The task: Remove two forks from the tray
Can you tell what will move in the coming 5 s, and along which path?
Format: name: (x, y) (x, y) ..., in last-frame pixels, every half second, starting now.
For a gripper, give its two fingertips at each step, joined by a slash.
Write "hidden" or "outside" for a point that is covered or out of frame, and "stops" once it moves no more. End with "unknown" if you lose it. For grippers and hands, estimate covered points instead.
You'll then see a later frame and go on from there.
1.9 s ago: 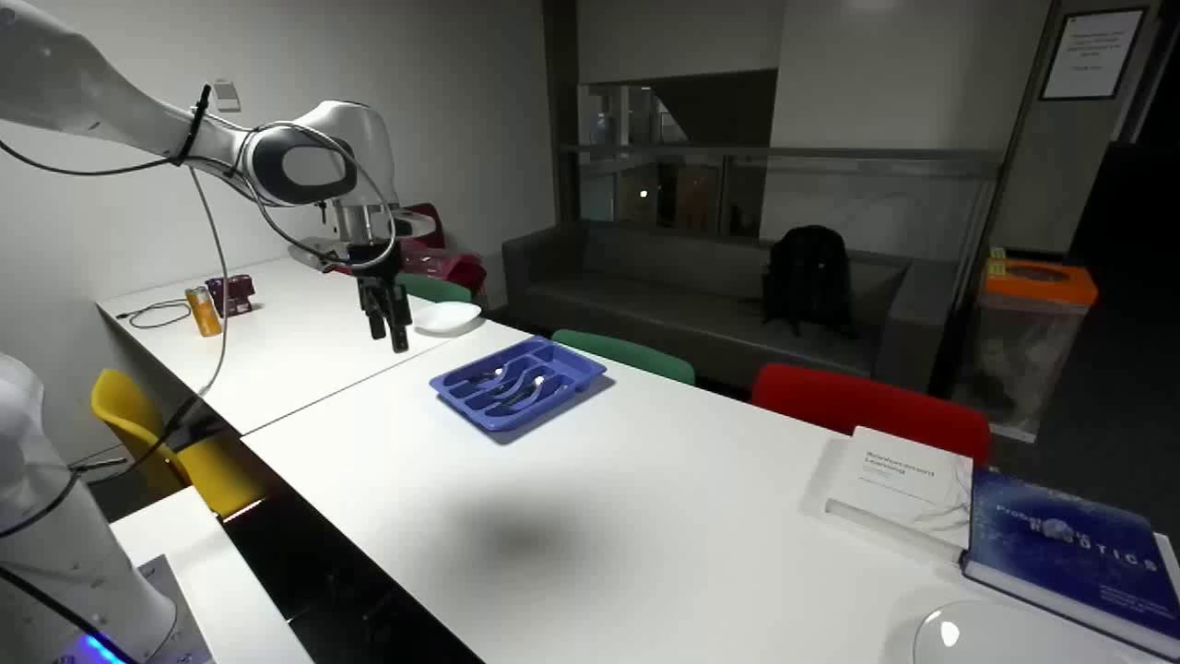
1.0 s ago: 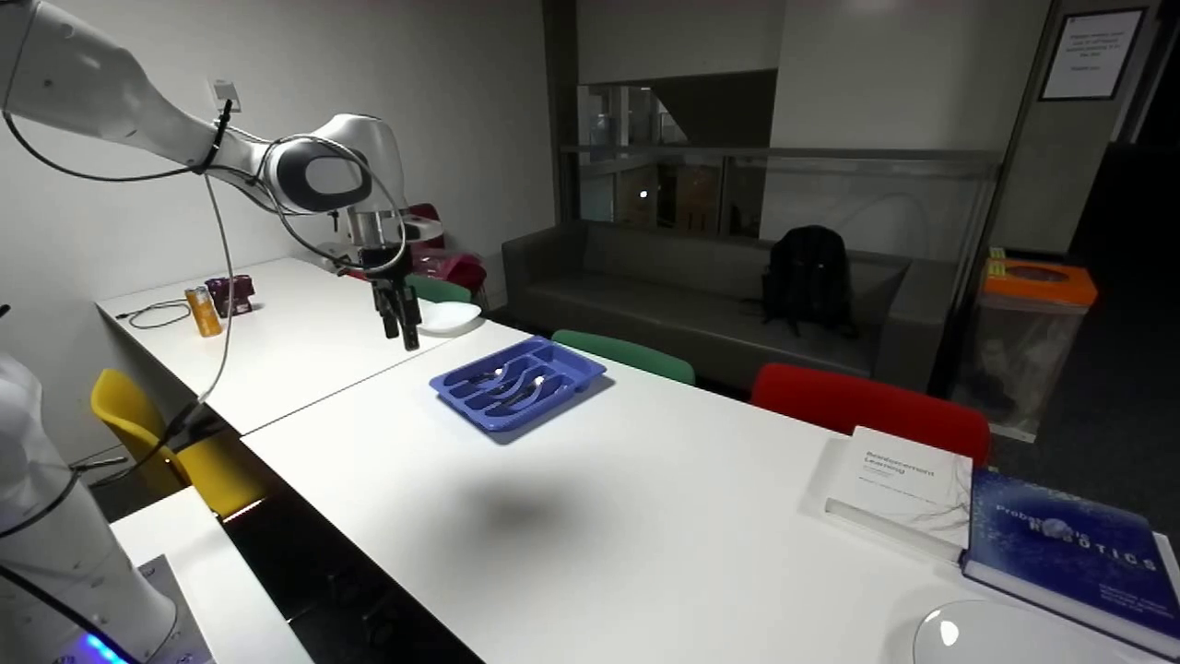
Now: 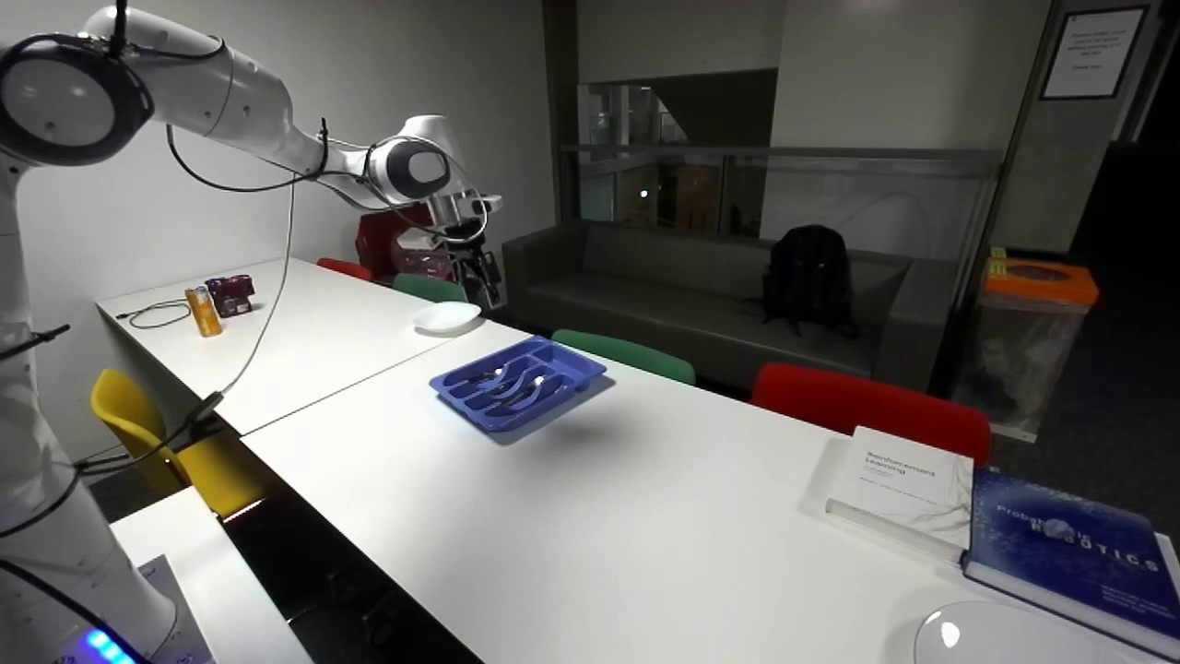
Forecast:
gripper: (496, 306)/(475, 302) (499, 305)/(478, 301) (493, 309)/(473, 310) (481, 319)/(461, 326) (514, 341)/(492, 346) (517, 361)/(497, 366) (510, 377)/(493, 378) (515, 377)/(499, 376) (510, 380)/(497, 381) (510, 388)/(503, 390) (521, 394)/(513, 396)

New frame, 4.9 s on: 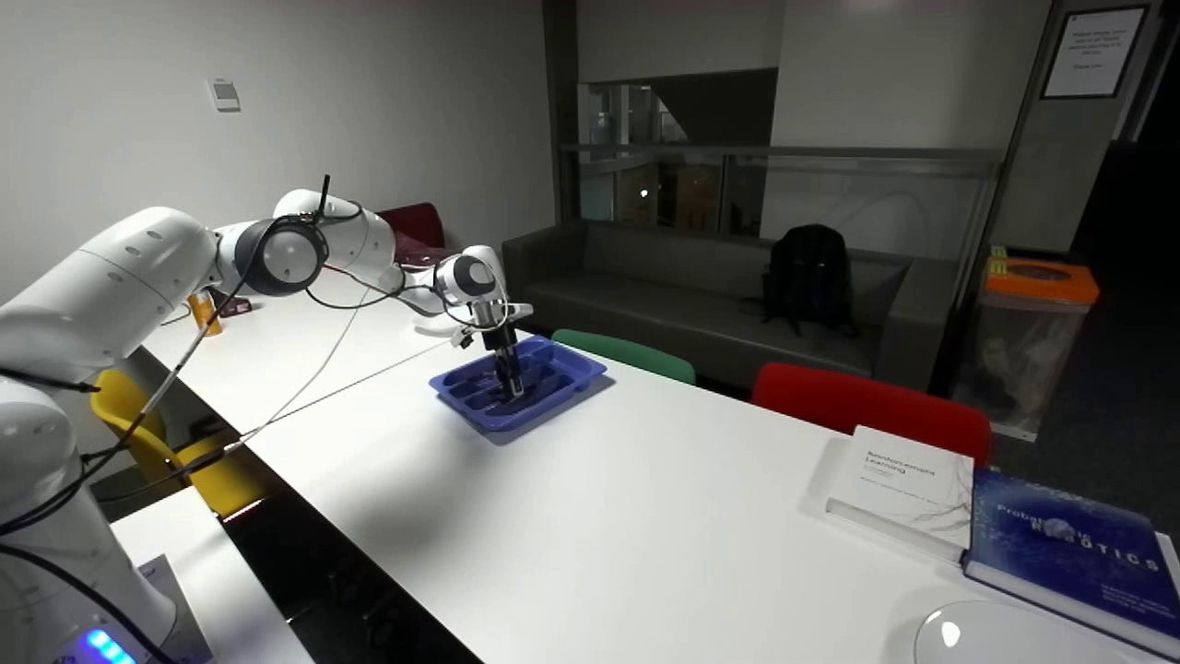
silver fork: (524, 393) (524, 393) (524, 393) (524, 393) (524, 393) (524, 393) (527, 397) (544, 386) (550, 347) (541, 370) (524, 402)
gripper: (519, 394)/(511, 396) (531, 388)/(521, 391) (533, 395)/(526, 397) (533, 404)/(530, 404) (536, 403)/(529, 405) (535, 406)/(532, 406) (537, 405)/(535, 405) (544, 390)/(542, 391) (553, 342)/(551, 343) (545, 364)/(541, 365) (528, 406)/(523, 405)

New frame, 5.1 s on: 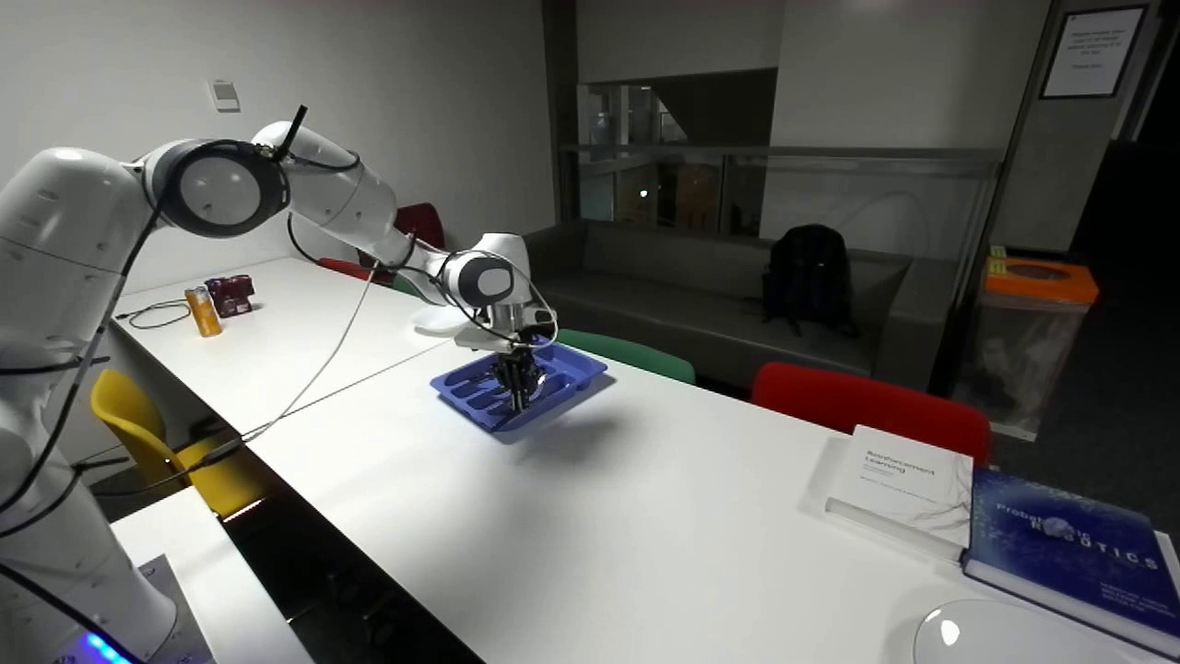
silver fork: (522, 406) (502, 431) (495, 447) (494, 465) (492, 470) stops
gripper: (524, 410)/(520, 409) (502, 429)/(498, 427) (502, 446)/(498, 444) (501, 463)/(498, 460) (499, 467)/(496, 464) (503, 469)/(499, 466) (501, 475)/(497, 472) (510, 468)/(490, 455) (511, 407)/(486, 396) (496, 343)/(484, 341) (512, 350)/(499, 353)

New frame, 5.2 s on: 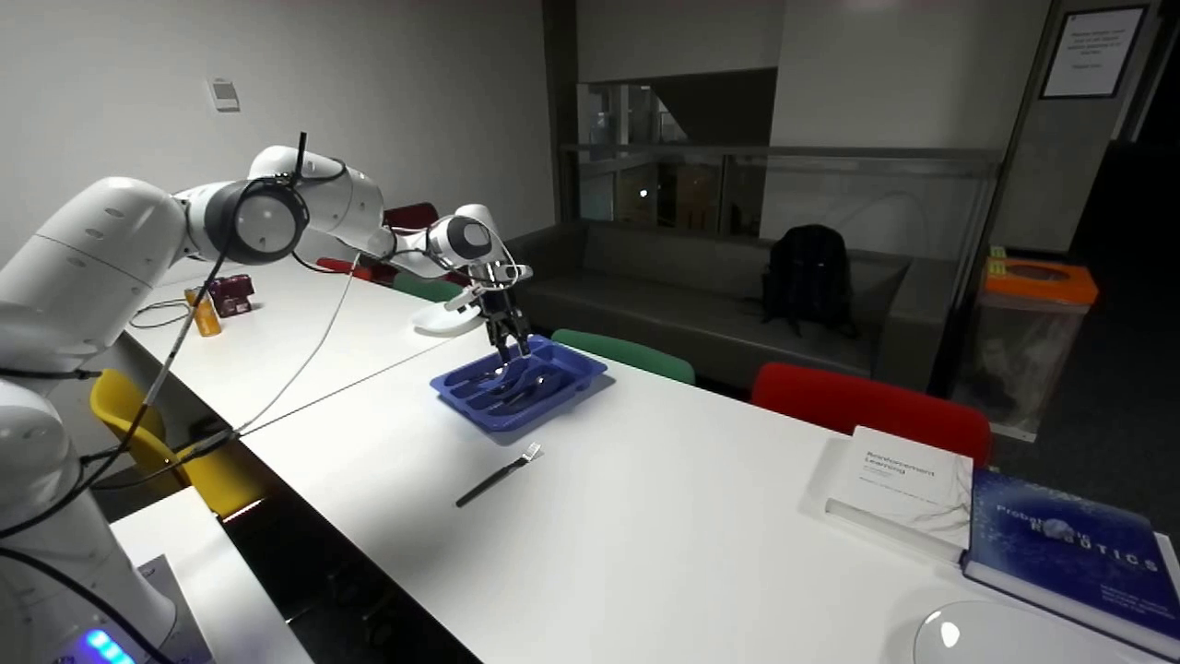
gripper: (526, 357)/(508, 362) (546, 362)/(523, 368) (545, 367)/(522, 372) (537, 378)/(522, 379) (536, 381)/(522, 382) (535, 382)/(520, 383) (534, 391)/(519, 392) (534, 400)/(523, 401) (533, 403)/(526, 403) (535, 409)/(529, 409) (537, 412)/(532, 411)

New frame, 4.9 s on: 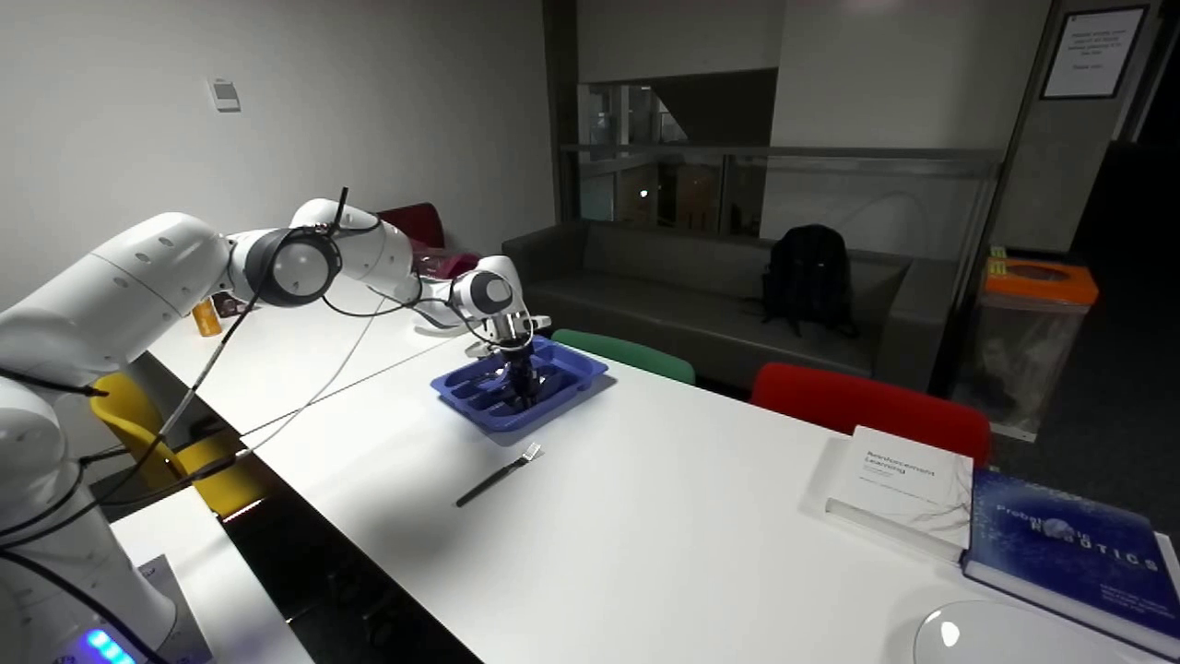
silver fork: (520, 397) (522, 396) (527, 395) (527, 382) (527, 369) (520, 385) (509, 422) (502, 451) (487, 465) (488, 467) (498, 468)
gripper: (536, 411)/(531, 411) (539, 412)/(536, 412) (541, 412)/(540, 411) (541, 405)/(540, 405) (538, 372)/(537, 371) (525, 383)/(524, 383) (513, 426)/(513, 427) (509, 454)/(508, 454) (493, 469)/(492, 469) stops

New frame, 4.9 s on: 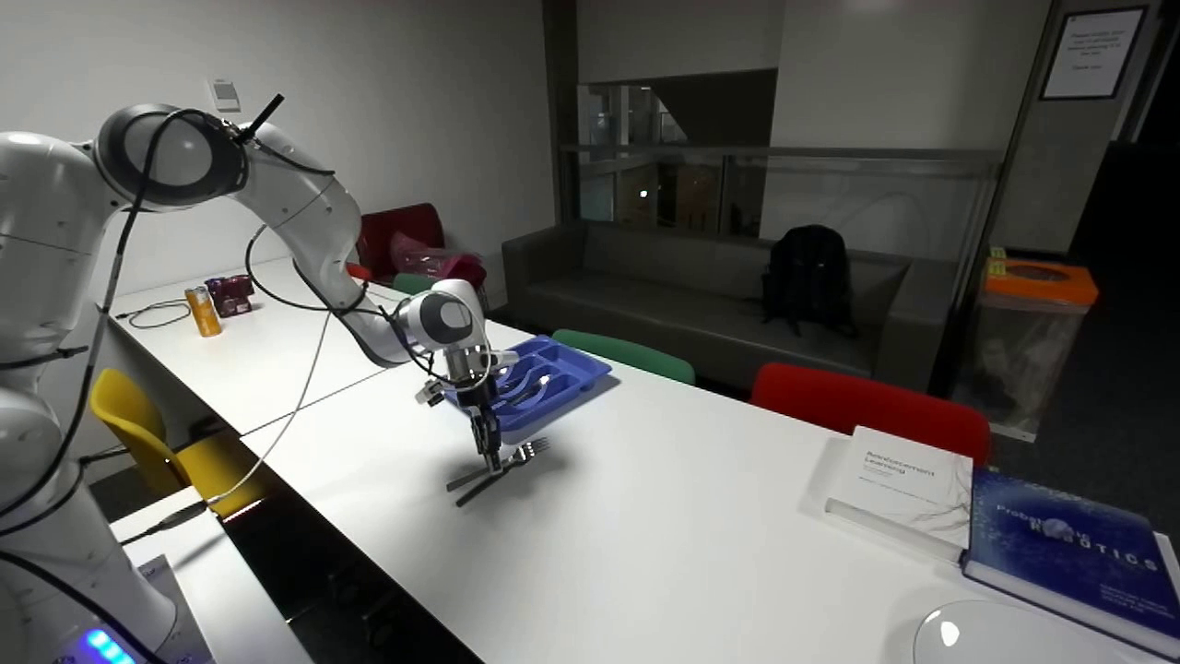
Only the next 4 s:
gripper: (498, 472)/(497, 471) (499, 475)/(498, 475) (499, 481)/(498, 480) (501, 489)/(497, 489) (509, 483)/(497, 481) (504, 453)/(494, 449) (457, 409)/(460, 399) (427, 359)/(434, 344) (414, 342)/(416, 330)

